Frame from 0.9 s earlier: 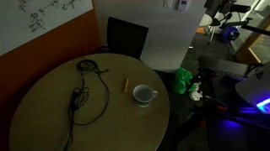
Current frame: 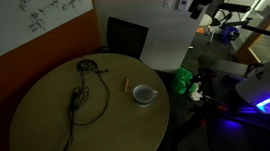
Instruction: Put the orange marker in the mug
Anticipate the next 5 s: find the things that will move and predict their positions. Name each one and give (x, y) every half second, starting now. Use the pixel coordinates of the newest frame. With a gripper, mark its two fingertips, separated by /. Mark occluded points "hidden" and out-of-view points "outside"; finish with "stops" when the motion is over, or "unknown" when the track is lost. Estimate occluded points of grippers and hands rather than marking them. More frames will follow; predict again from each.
orange marker: (126, 85) (126, 85) (126, 85) (126, 85) (126, 85) (126, 85) (126, 85) (126, 85) (124, 83) (122, 80) (129, 80)
gripper: (189, 12)/(192, 18) (158, 32)/(148, 38) (147, 40)/(135, 45) (148, 42)/(135, 47) (143, 62)/(129, 63) (136, 71)/(124, 70) (134, 77)/(123, 76) (131, 81)/(122, 81) (126, 81)/(124, 81) (123, 77)/(121, 77) (127, 76)/(124, 76)

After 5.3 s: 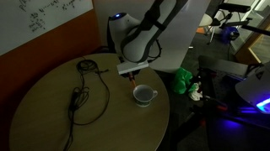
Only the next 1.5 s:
orange marker: (133, 81) (139, 83) (140, 88) (140, 92)
gripper: (133, 79)/(130, 80) (137, 78)/(134, 79) (142, 80)/(140, 82) (145, 80)/(139, 84)

